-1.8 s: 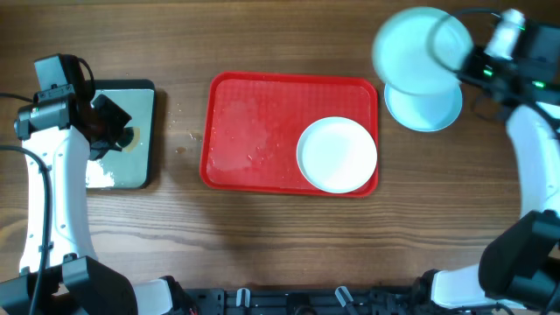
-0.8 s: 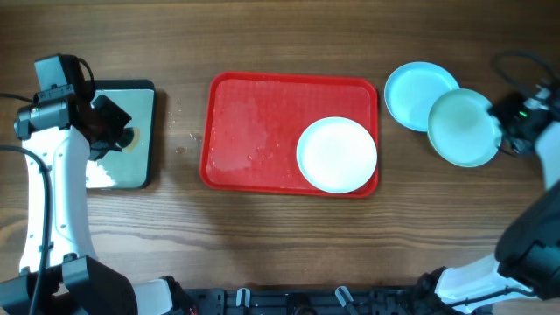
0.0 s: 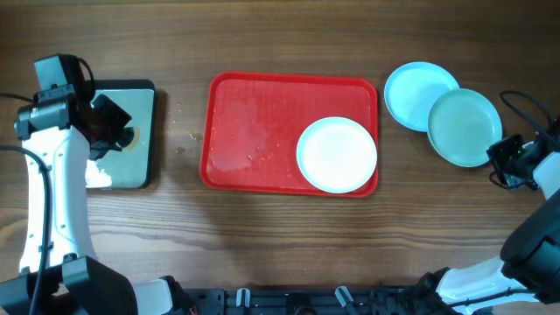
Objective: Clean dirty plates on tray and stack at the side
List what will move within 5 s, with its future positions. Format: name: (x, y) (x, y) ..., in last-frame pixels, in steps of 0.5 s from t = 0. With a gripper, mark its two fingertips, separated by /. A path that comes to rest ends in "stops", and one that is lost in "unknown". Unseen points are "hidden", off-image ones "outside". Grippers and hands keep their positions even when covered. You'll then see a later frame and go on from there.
pale green plate: (465, 128) (462, 123) (458, 92) (424, 82) (424, 91) stops
white plate: (337, 155) (337, 155) (337, 155) (337, 155) (337, 155) (337, 155) (337, 155) (325, 152) (312, 149) (297, 136) (291, 132)
green and yellow sponge: (128, 138) (128, 138) (128, 138) (128, 138) (128, 138) (128, 138) (128, 138) (135, 135) (141, 131) (161, 123) (240, 128)
robot's left gripper: (115, 130)/(116, 130) (115, 130)/(116, 130) (115, 130)/(116, 130) (115, 130)/(116, 130) (115, 130)/(116, 130) (115, 130)/(116, 130) (115, 130)/(116, 130) (115, 129)/(115, 129) (117, 129)/(118, 129) (151, 111)/(152, 111) (254, 99)/(254, 99)
robot's right gripper: (492, 152)/(498, 164) (482, 151)/(485, 157) (483, 121)/(483, 121) (465, 105)/(465, 105) (437, 106)/(450, 116) (359, 120)/(375, 117) (355, 141)/(368, 138) (336, 142)/(351, 140) (342, 151)/(349, 151) (332, 130)/(333, 130) (321, 122)/(321, 122)

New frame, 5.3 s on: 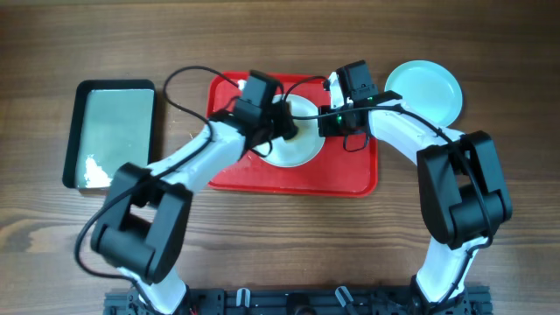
white plate: (287, 130) (288, 133) (287, 134) (283, 134) (285, 126) (275, 93) (251, 60) (281, 84) (289, 93) (269, 83) (275, 102)
green and yellow sponge: (288, 130) (276, 130) (256, 123) (255, 135) (254, 143) hidden (114, 142) (115, 142) (115, 142) (116, 142) (154, 131)
robot's left gripper: (287, 120)/(287, 120) (272, 132)/(272, 132) (249, 110)/(249, 110) (277, 138)/(277, 138) (220, 114)/(220, 114) (115, 131)/(115, 131) (102, 136)/(102, 136) (103, 136)/(103, 136) (103, 136)/(103, 136) (103, 136)/(103, 135) (135, 121)/(135, 121)
robot's right gripper: (321, 126)/(322, 126) (324, 129)/(324, 129) (323, 129)/(324, 129) (324, 130)/(324, 130) (324, 132)/(324, 132) (293, 63)/(294, 63) (246, 40)/(246, 40) (307, 65)/(308, 64) (317, 67)/(317, 67) (272, 47)/(272, 47) (303, 78)/(303, 78)

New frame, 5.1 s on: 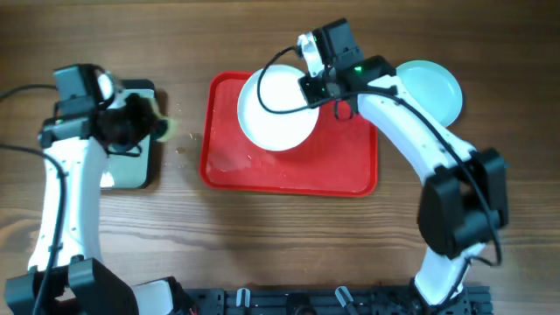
white plate: (278, 108) (272, 120) (264, 131) (256, 111) (254, 78) (259, 60) (273, 73) (331, 73) (390, 73) (436, 77) (426, 92)
green and yellow sponge: (164, 129) (212, 133) (244, 139) (185, 135) (128, 129) (122, 144) (110, 152) stops
robot's left gripper: (156, 117)/(156, 117) (243, 115)/(243, 115) (241, 130)/(241, 130) (165, 96)/(165, 96) (116, 123)/(116, 123) (109, 139)/(119, 128) (91, 137)/(117, 102) stops
robot's right gripper: (309, 87)/(309, 86) (296, 115)/(296, 115) (296, 115)/(296, 115) (301, 109)/(301, 109) (262, 44)/(262, 44) (257, 35)/(257, 35) (280, 43)/(280, 43) (262, 61)/(262, 60) (373, 50)/(374, 50) (478, 89)/(478, 89) (450, 80)/(486, 99)

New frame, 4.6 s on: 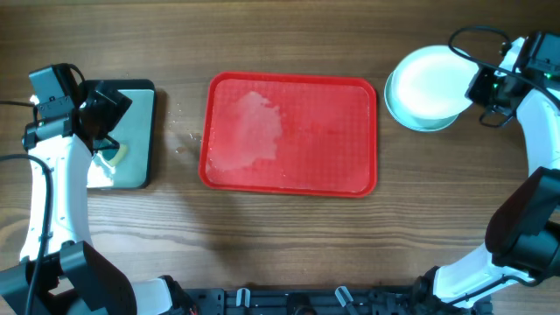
white plate: (435, 82) (424, 94) stops
robot's left gripper: (94, 135)/(120, 100) (94, 135)/(120, 100) (94, 135)/(120, 100) (94, 135)/(120, 100) (94, 135)/(120, 100) (94, 135)/(120, 100) (94, 135)/(120, 100) (94, 135)/(120, 100) (119, 162)/(147, 129) (130, 174)/(168, 157) (146, 166)/(190, 163)
robot's right gripper: (475, 90)/(478, 91) (456, 74)/(495, 93) (442, 81)/(484, 100) (402, 92)/(442, 99) (378, 158)/(421, 142) (396, 162)/(441, 158) (399, 161)/(446, 158) stops

